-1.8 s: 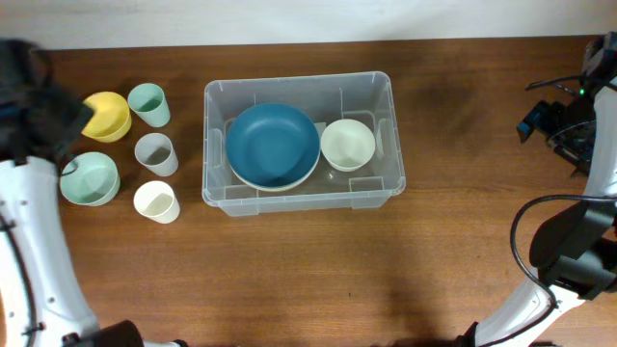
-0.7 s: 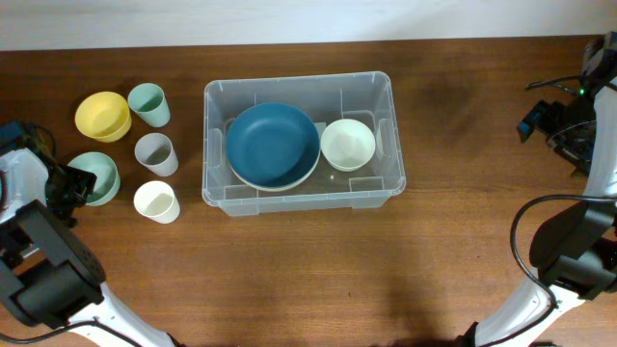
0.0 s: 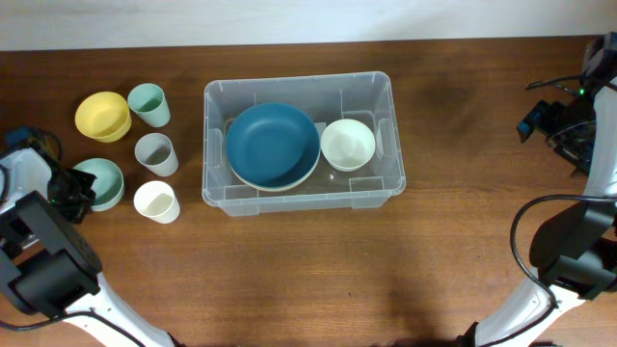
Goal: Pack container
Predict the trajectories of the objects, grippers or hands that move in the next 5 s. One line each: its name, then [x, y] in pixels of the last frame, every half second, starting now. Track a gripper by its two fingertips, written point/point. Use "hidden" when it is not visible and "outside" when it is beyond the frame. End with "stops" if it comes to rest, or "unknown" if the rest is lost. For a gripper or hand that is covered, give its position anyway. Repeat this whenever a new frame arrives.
mint green bowl: [96, 185] [46, 144] [257, 45] [349, 108] [351, 130] [349, 138] [348, 136] [347, 139] stops
robot's left gripper: [87, 209]/[87, 209] [34, 173]/[34, 173] [241, 64]/[241, 64] [322, 118]/[322, 118] [327, 136]/[327, 136] [321, 138]/[338, 136] [322, 130]/[341, 128] [325, 117]/[344, 116] [324, 120]/[324, 120] [323, 126]/[323, 126] [326, 120]/[326, 120]

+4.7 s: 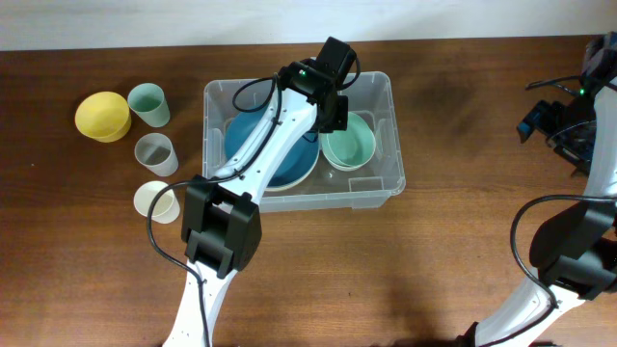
robot's left gripper: [325, 122]/[325, 122] [325, 114]/[325, 114] [336, 126]/[336, 126] [333, 126]/[333, 126] [327, 135]/[327, 135] [333, 112]/[333, 112] [327, 115]/[327, 115] [326, 119]/[326, 119] stops

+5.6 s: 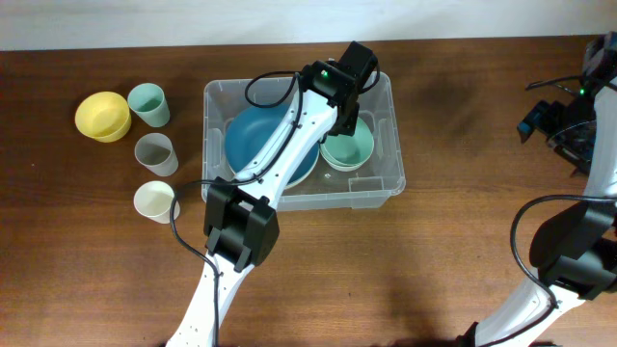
yellow bowl: [103, 117] [103, 117] [103, 117] [103, 117] [103, 117] [103, 117] [104, 117] [107, 117] [112, 121] [103, 131] [209, 121]
mint green cup: [149, 104] [149, 104] [149, 104] [149, 104] [149, 104] [149, 104] [149, 104] [151, 104] [159, 104] stops
robot's left gripper: [326, 124]/[326, 124] [325, 126]/[325, 126] [324, 131]/[324, 131] [326, 102]/[333, 103] [120, 88]/[169, 71] [63, 123]/[96, 87] [85, 143]/[110, 111] [96, 150]/[116, 125] [105, 136]/[105, 136] [46, 158]/[46, 158] [82, 60]/[82, 60]

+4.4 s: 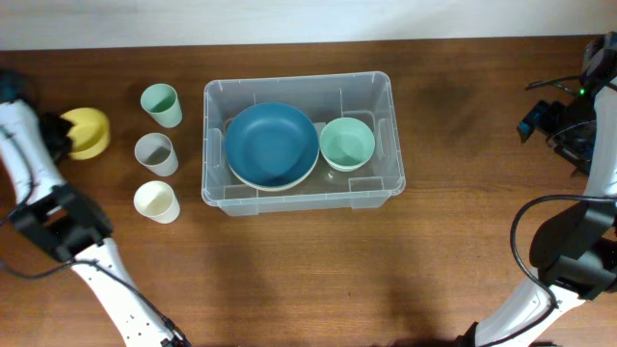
yellow bowl: [82, 133] [188, 123] [293, 114] [361, 121] [354, 131] [349, 134] [347, 141] stops
robot's left gripper: [65, 153]/[65, 153] [44, 82]/[44, 82] [269, 71]/[269, 71] [340, 122]/[340, 122] [328, 128]/[328, 128] [325, 132]/[325, 132] [312, 130]/[339, 134] [254, 81]/[301, 83] [104, 77]/[156, 59] [98, 125]/[145, 104] [97, 162]/[139, 138]

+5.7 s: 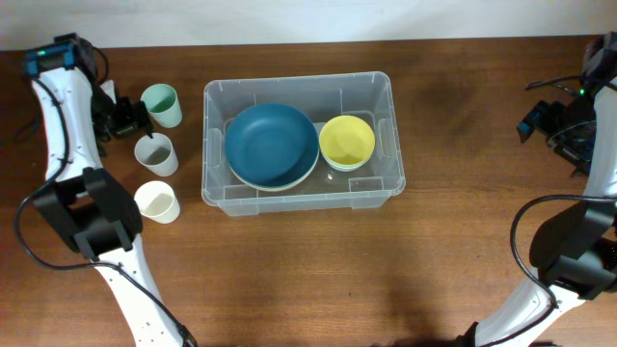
grey cup: [156, 154] [156, 154] [156, 154] [121, 125] [133, 69] [312, 103] [332, 135] [342, 159] [342, 169] [340, 176] [337, 180]
robot's left gripper: [107, 152]/[151, 134] [120, 161]/[163, 144] [142, 159]/[147, 156] [105, 133]/[106, 132] [123, 77]/[124, 77] [301, 108]/[301, 108] [337, 149]/[337, 149] [327, 155]/[328, 156] [322, 169]/[322, 169] [326, 159]/[330, 161] [316, 148]/[337, 156]

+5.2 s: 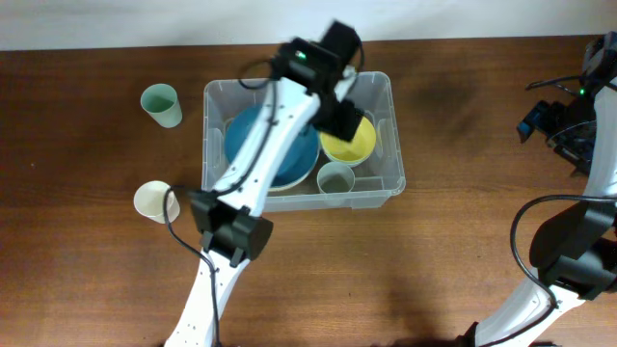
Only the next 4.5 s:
robot's left gripper: [305, 116]/[348, 132] [159, 61]/[215, 56] [100, 92]/[146, 73] [121, 111]/[162, 93] [118, 109]/[160, 91] [117, 114]/[157, 96] [121, 119]/[161, 101] [134, 122]/[157, 112] [134, 98]/[137, 96] [108, 77]/[126, 68]

